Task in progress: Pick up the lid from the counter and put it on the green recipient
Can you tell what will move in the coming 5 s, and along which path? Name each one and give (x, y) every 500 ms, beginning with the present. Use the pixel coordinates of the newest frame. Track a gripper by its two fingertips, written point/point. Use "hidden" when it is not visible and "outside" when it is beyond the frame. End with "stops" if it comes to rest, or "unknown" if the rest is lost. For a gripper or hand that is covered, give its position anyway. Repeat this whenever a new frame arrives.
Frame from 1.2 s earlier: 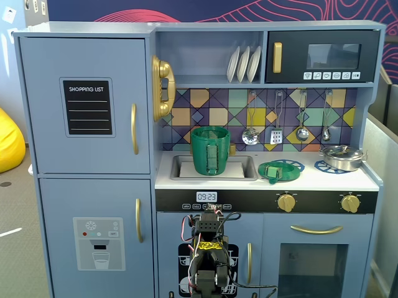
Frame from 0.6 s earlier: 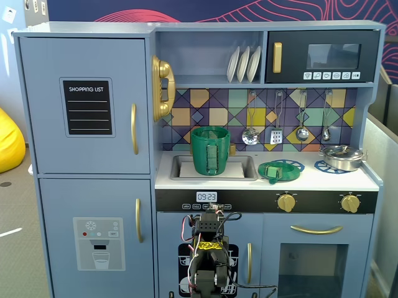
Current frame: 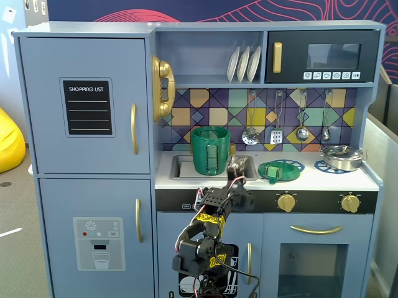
green round lid: (279, 171) (279, 171) (279, 171) (279, 171) (277, 167) (269, 146) (244, 124) (229, 123) (216, 127) (211, 129) (211, 132)
black robot gripper: (241, 192)/(249, 192) (262, 174)/(280, 174) (268, 172)/(285, 174) (269, 171)/(280, 172) (268, 167)/(279, 168) (261, 147)/(272, 148) (239, 126)/(250, 127) (224, 124)/(236, 125) (212, 127)/(224, 128) (206, 129)/(221, 129) (203, 130)/(224, 130)

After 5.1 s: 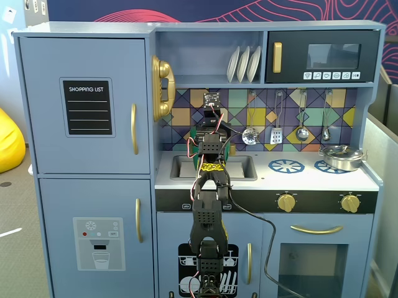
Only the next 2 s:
black robot gripper: (203, 130)/(225, 130) (202, 140)/(221, 140) (211, 209)/(218, 209) (210, 221)/(216, 221) (209, 228)/(215, 228)

